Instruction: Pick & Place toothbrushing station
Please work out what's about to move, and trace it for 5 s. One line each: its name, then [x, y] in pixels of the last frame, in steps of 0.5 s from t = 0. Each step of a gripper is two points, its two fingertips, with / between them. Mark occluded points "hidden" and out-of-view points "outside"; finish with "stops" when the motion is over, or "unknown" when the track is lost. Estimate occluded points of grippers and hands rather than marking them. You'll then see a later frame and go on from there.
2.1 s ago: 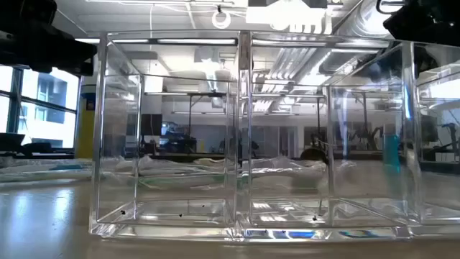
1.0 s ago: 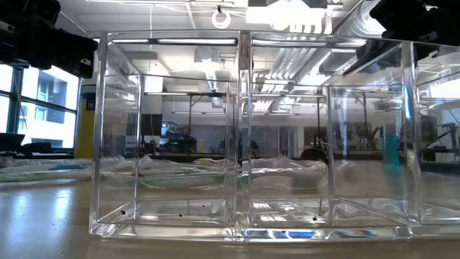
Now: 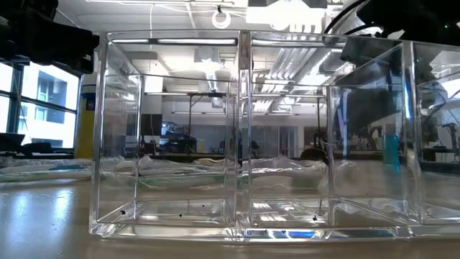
wrapped orange toothbrush: [379, 171] [379, 171] [379, 171] [379, 171] [377, 165] [367, 128] [372, 55] [407, 18] hidden [415, 9] [405, 16]
left gripper: [99, 39]/[96, 37] [99, 39]/[96, 37] [99, 39]/[96, 38] [99, 40]/[96, 38] [99, 40]/[96, 39] [99, 40]/[96, 39] [99, 40]/[96, 39] [99, 39]/[96, 37] [92, 27]/[89, 25] [98, 24]/[95, 22] [110, 23]/[107, 20]
right gripper: [346, 138]/[368, 138] [345, 153]/[364, 160] [343, 160]/[358, 171] [345, 164]/[354, 172] [347, 164]/[353, 168] [344, 127]/[349, 131] [339, 47]/[345, 52] outside outside [341, 6]/[442, 1] [334, 17]/[438, 9]

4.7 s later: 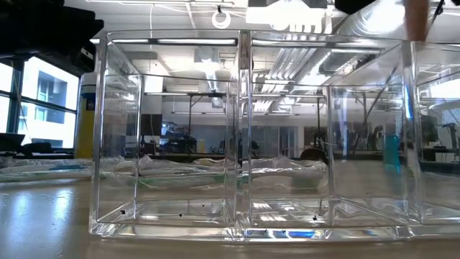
wrapped orange toothbrush: [415, 9] [398, 22] [401, 26] [417, 32] [398, 45] [380, 58] [356, 62] [356, 86] stops
left gripper: [103, 24]/[101, 22] [114, 22]/[111, 19] [127, 23]/[124, 20] [130, 17]/[127, 14] stops
right gripper: [341, 6]/[442, 1] [328, 25]/[436, 14] [332, 27]/[438, 16] [354, 37]/[437, 9] [342, 53]/[408, 14] [330, 69]/[378, 19] [325, 76]/[352, 18] [321, 79]/[304, 9] [298, 47]/[314, 3] [343, 50]/[335, 18] [402, 56]/[389, 27]

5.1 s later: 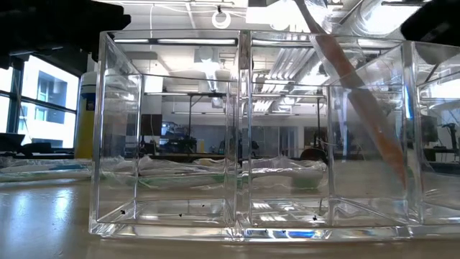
wrapped orange toothbrush: [447, 180] [447, 180] [447, 180] [447, 180] [447, 158] [449, 78] hidden hidden hidden hidden hidden
left gripper: [131, 20]/[128, 17] [131, 21]/[128, 18] [131, 27]/[128, 24] [132, 35]/[128, 32] [132, 37]/[128, 34] [129, 36]/[125, 33] [126, 36]/[123, 33] stops
right gripper: [413, 58]/[401, 29] [432, 83]/[439, 23] [434, 113]/[455, 73] [425, 139]/[457, 145] [430, 134]/[449, 141] [444, 67]/[452, 73] outside outside outside outside outside

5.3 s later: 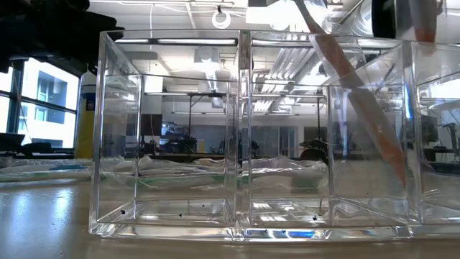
wrapped orange toothbrush: [423, 10] [404, 37] [402, 44] [398, 52] [392, 70] [385, 87] [380, 98] stops
left gripper: [124, 32]/[121, 30] [126, 29]/[123, 26] [126, 27]/[123, 24] [126, 26]/[123, 23] [126, 27]/[123, 24] [126, 28]/[123, 25] [131, 36]/[127, 35] [143, 57]/[137, 60] [155, 79]/[149, 80] [168, 99]/[160, 101] [178, 123]/[168, 126]
right gripper: [381, 32]/[438, 6] [372, 70]/[413, 22] [370, 73]/[405, 18] [369, 74]/[395, 14] [372, 66]/[374, 15] [376, 59]/[354, 15] [393, 49]/[363, 11] [424, 40]/[407, 5] [425, 42]/[408, 9] stops

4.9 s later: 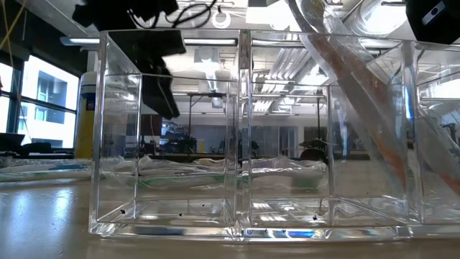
wrapped blue toothbrush: [170, 165] [170, 165] [170, 165] [170, 165] [172, 153] [175, 93] [165, 5] hidden hidden hidden hidden
left gripper: [178, 115]/[169, 118] [179, 157]/[167, 160] [178, 163]/[162, 165] [181, 164]/[169, 165] [178, 152]/[172, 153] [178, 94]/[171, 96] outside outside outside outside outside
right gripper: [425, 42]/[407, 9] [425, 42]/[407, 9] [426, 42]/[408, 9] [427, 42]/[409, 8] [427, 38]/[411, 7] [420, 18]/[412, 3] outside outside outside outside outside

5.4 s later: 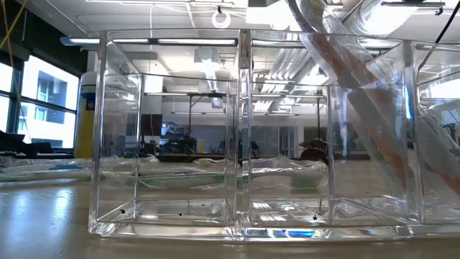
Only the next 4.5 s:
wrapped blue toothbrush: hidden hidden hidden hidden [385, 47] [389, 75] [394, 95] stops
right gripper: outside outside outside outside [357, 22]/[399, 35] [348, 24]/[401, 36] [344, 20]/[407, 37] [380, 7]/[421, 27] [413, 26]/[443, 45] [407, 14]/[433, 70]

